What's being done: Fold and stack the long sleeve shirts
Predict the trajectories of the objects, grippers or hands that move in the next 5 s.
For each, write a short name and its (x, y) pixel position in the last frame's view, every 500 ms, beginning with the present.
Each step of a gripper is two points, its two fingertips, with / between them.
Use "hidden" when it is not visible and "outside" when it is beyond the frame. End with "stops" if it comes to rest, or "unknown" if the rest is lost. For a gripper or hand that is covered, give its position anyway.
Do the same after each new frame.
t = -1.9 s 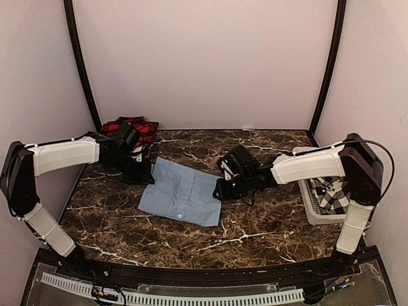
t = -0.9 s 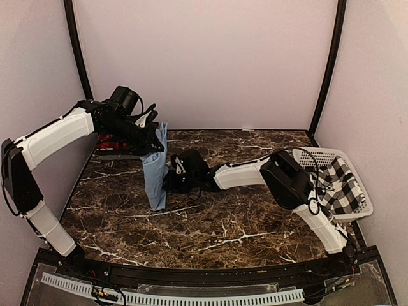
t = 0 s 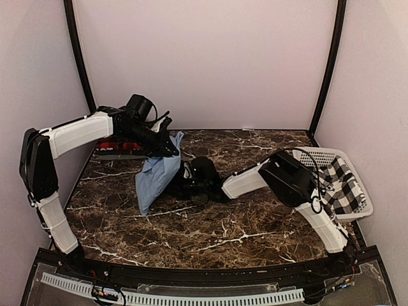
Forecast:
light blue button-up shirt: (158, 173) (162, 175) (191, 193) (191, 193) (191, 193) (195, 193) (210, 195) (227, 195) (233, 196) stops
robot's left gripper: (178, 155)/(178, 154) (186, 159)/(186, 159) (222, 181)/(237, 178) (161, 172)/(174, 167) (148, 195)/(161, 193) (149, 198)/(161, 195) (155, 190)/(168, 187) (147, 169)/(161, 165) (139, 166)/(153, 163) (142, 159)/(153, 156) (142, 155)/(152, 153)
robot's right gripper: (160, 186)/(165, 190) (193, 167)/(201, 173) (238, 164)/(253, 170) (225, 186)/(238, 188) (220, 193)/(230, 193) (225, 193)/(225, 193) (246, 193)/(246, 193) (264, 193)/(266, 193) (258, 169)/(275, 169) (272, 130)/(296, 136) (275, 119)/(296, 124)

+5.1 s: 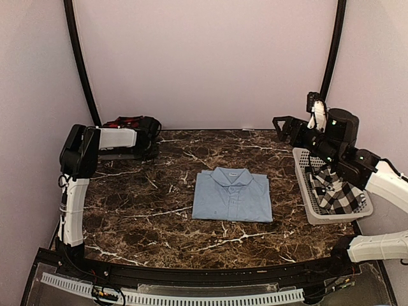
light blue button-up shirt: (233, 196) (233, 196) (233, 196) (233, 196) (241, 202) (250, 209) (254, 212) (254, 212) (254, 212) (254, 212) (244, 216)
folded shirt stack with red plaid shirt: (127, 137) (127, 137) (133, 139) (164, 146) (179, 150) (193, 155) (201, 158) stops
robot's left gripper: (142, 154)/(150, 152) (145, 153)/(146, 153) (160, 153)/(161, 153) (194, 164)/(195, 164) (212, 175)/(213, 175) (221, 184)/(222, 183) (229, 179)/(232, 179) (230, 176)/(243, 176) (206, 198)/(217, 199) (209, 217)/(218, 218) (219, 218)/(219, 219)
robot's right gripper: (274, 119)/(295, 124) (272, 120)/(291, 125) (271, 125)/(290, 129) (266, 137)/(285, 141) (256, 155)/(277, 157) (258, 173)/(280, 175) (261, 179)/(284, 182) (267, 188)/(291, 192) (271, 203)/(296, 206) stops

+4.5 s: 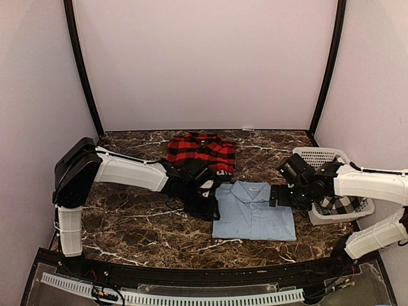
light blue button-up shirt: (254, 212) (243, 216) (232, 220) (223, 223) (222, 223) (217, 219) (211, 194) (200, 155) (199, 150) (199, 146) (199, 150)
robot's left gripper: (209, 217)/(219, 218) (219, 219)/(219, 219) (195, 226)/(195, 226) (184, 229)/(184, 229) (184, 229)/(184, 229) (184, 218)/(184, 218) (182, 188)/(182, 188) (168, 146)/(168, 146) (170, 145)/(170, 145) (172, 139)/(173, 139) (171, 154)/(171, 153)
robot's right gripper: (271, 200)/(296, 203) (270, 200)/(295, 203) (260, 206)/(284, 208) (258, 223)/(269, 223) (253, 223)/(254, 223) (249, 215)/(249, 215) (241, 188)/(241, 188) (230, 148)/(230, 148) (226, 143)/(226, 143) (225, 139)/(226, 139) (227, 150)/(230, 150)

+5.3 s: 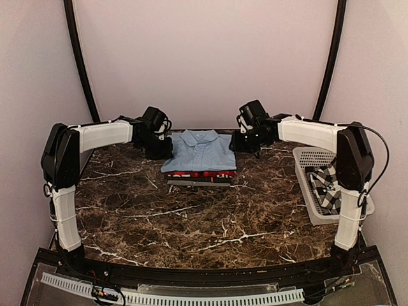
light blue button-up shirt: (200, 151) (199, 151) (199, 153) (199, 153) (200, 153) (214, 146) (235, 135) (241, 133) (245, 132) stops
folded shirt stack with red plaid shirt: (201, 158) (201, 158) (201, 158) (201, 158) (201, 158) (214, 154) (237, 143) (242, 140) (245, 139) stops
robot's left gripper: (168, 157)/(172, 157) (162, 155)/(169, 154) (155, 156)/(163, 154) (141, 165)/(149, 162) (156, 180)/(162, 177) (179, 175)/(184, 173) (211, 160)/(215, 157) (222, 154)/(225, 151) (209, 152)/(215, 148) (187, 137)/(201, 131) (161, 128)/(181, 122)
robot's right gripper: (229, 148)/(238, 149) (223, 163)/(228, 163) (225, 172)/(231, 173) (219, 161)/(235, 162) (223, 144)/(243, 146) (230, 143)/(250, 145) (234, 144)/(254, 145) (239, 143)/(259, 145) (239, 140)/(263, 142) (246, 130)/(271, 133) (254, 132)/(278, 136)

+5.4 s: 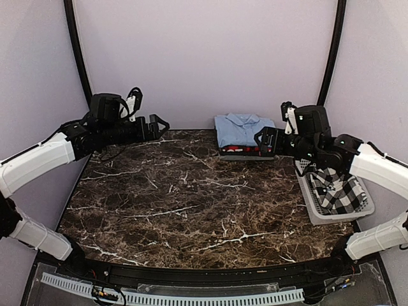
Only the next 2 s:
robot's left gripper: (149, 131)/(169, 126) (137, 130)/(158, 125) stops
robot's right gripper: (255, 137)/(280, 140) (261, 139)/(286, 144) (271, 127)/(295, 135) stops

